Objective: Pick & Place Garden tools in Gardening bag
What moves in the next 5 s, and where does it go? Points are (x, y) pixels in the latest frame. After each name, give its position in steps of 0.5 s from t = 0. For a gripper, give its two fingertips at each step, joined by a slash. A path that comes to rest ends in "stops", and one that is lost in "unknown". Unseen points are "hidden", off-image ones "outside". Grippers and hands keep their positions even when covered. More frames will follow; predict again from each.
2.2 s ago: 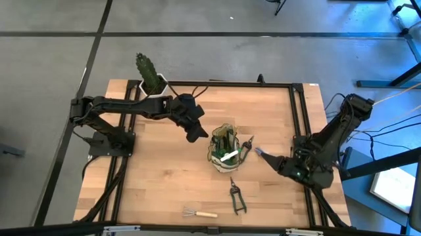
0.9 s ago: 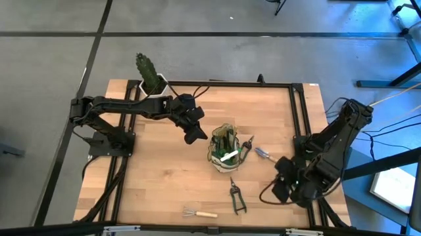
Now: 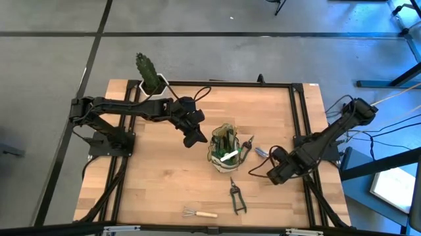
wooden-handled garden trowel: (268, 157) (268, 157) (268, 157) (268, 157) (270, 156) (271, 151) (262, 136) (250, 115) (248, 104) (246, 102) (239, 108)
robot's left gripper: (207, 142)/(207, 142) (207, 143)/(207, 143) (207, 143)/(207, 143) (207, 143)/(207, 143) (207, 143)/(207, 143) (207, 143)/(207, 143) (211, 141)/(210, 142) (217, 130)/(217, 130) (213, 129)/(212, 129) (216, 117)/(216, 117) (217, 113)/(217, 112)
robot's right gripper: (279, 174)/(285, 170) (280, 171)/(285, 168) (280, 167)/(286, 164) (280, 167)/(285, 164) (279, 169)/(281, 168) (269, 182)/(271, 181) (256, 161)/(257, 161) (246, 131)/(246, 132) (242, 124)/(242, 123) (240, 118)/(240, 115) (239, 110)/(240, 106)

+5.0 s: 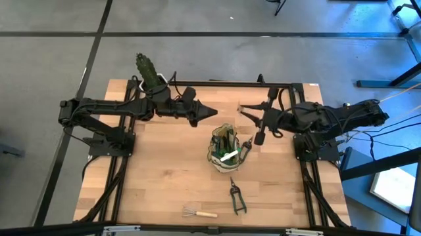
wooden-handled garden trowel: (239, 108) (228, 126) (220, 139) (217, 142) (216, 141) (216, 138) (218, 133) (221, 125) (221, 124) (215, 132) (207, 144)
robot's left gripper: (217, 113)/(217, 112) (212, 126)/(212, 125) (207, 128)/(209, 124) (219, 137)/(221, 130) (219, 137)/(220, 131) (221, 134)/(221, 131) (221, 132)/(221, 130) (227, 123)/(227, 122) (226, 118)/(226, 119) (217, 128)/(219, 130) (207, 144)/(209, 146)
robot's right gripper: (239, 110)/(240, 106) (234, 108)/(234, 106) (227, 121)/(227, 119) (223, 123)/(223, 122) (224, 122)/(223, 121) (225, 119)/(224, 117) (224, 118)/(224, 115) (239, 99)/(251, 87) (253, 94)/(271, 85) (246, 110)/(253, 100) (233, 157)/(232, 148)

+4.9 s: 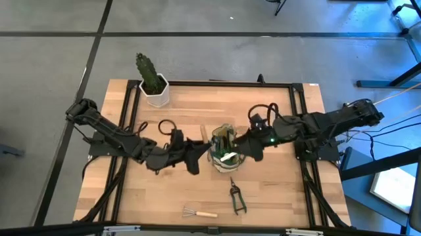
wooden-handled garden trowel: (207, 144) (211, 143) (216, 141) (219, 140) (221, 139) (219, 140) (212, 138) (218, 147) (217, 153) stops
robot's left gripper: (210, 142)/(212, 144) (206, 160)/(207, 162) (225, 150)/(226, 153) (214, 121)/(217, 123) (225, 130)/(228, 131) (220, 132)/(223, 134) (212, 122)/(215, 123) (217, 140)/(220, 142) (218, 147)/(221, 149) (214, 146)/(216, 147) (217, 147)/(219, 149)
robot's right gripper: (230, 150)/(232, 143) (244, 176)/(239, 168) (260, 182)/(247, 169) (276, 184)/(261, 173) (288, 178)/(275, 174) (275, 153)/(269, 150) (251, 139)/(245, 132) (245, 130)/(237, 123) (245, 138)/(237, 132) stops

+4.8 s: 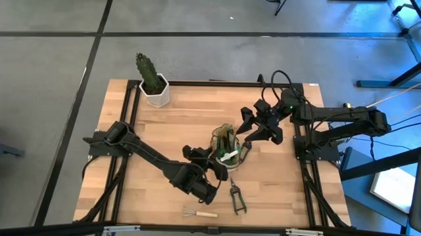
wooden-handled garden trowel: (214, 154) (216, 153) (216, 151) (220, 148) (222, 147) (221, 145) (220, 144) (222, 142) stops
robot's left gripper: (215, 147)/(218, 148) (216, 146)/(219, 148) (217, 144)/(220, 146) (219, 146)/(222, 148) (225, 144)/(227, 146) (225, 139)/(228, 140) (221, 140)/(224, 142) (222, 136)/(225, 138) (227, 134)/(229, 136) stops
robot's right gripper: (245, 140)/(236, 133) (244, 140)/(236, 134) (247, 143)/(238, 137) (240, 147)/(234, 141) (231, 147)/(226, 141) (224, 141)/(223, 135) (223, 133)/(223, 126) (223, 135)/(223, 128) (222, 134)/(223, 127) (220, 133)/(221, 127) (220, 132)/(221, 130)

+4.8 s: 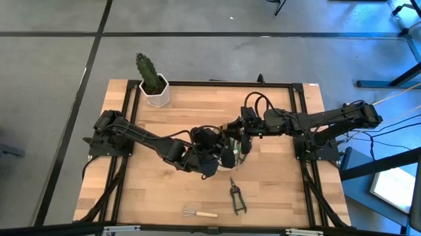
wooden-handled garden trowel: (224, 140) (224, 140) (224, 140) (225, 140) (231, 142) (247, 149) (249, 149) (247, 148) (245, 148) (242, 147) (242, 145)
robot's left gripper: (226, 134)/(229, 135) (226, 134)/(229, 136) (225, 134)/(230, 137) (218, 135)/(227, 141) (206, 133)/(214, 139) (227, 131)/(232, 138) (239, 133)/(240, 141) (239, 129)/(240, 138) stops
robot's right gripper: (220, 132)/(221, 129) (220, 133)/(221, 131) (221, 134)/(221, 132) (221, 135)/(221, 132) (226, 140)/(225, 137) (243, 146)/(240, 145) (251, 148)/(247, 147) (243, 144)/(239, 143) (241, 144)/(238, 143) (240, 141)/(236, 140) (237, 137)/(234, 137)

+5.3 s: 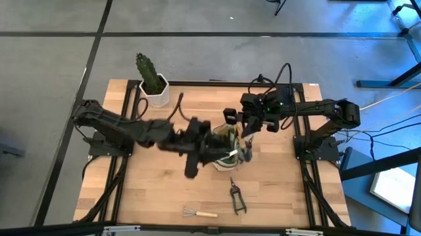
wooden-handled garden trowel: (243, 143) (247, 145) (247, 148) (244, 148) (239, 147) (237, 145) stops
robot's left gripper: (232, 144)/(231, 152) (230, 154)/(230, 162) (228, 144)/(227, 151) (231, 144)/(229, 151) (232, 141)/(230, 148) (233, 137)/(231, 144) (232, 140)/(230, 146) (237, 146)/(235, 152) stops
robot's right gripper: (241, 138)/(237, 137) (246, 140)/(241, 139) (247, 143)/(242, 142) (244, 141)/(239, 140) (235, 140)/(231, 139) (233, 138)/(229, 137) (233, 138)/(229, 137) stops

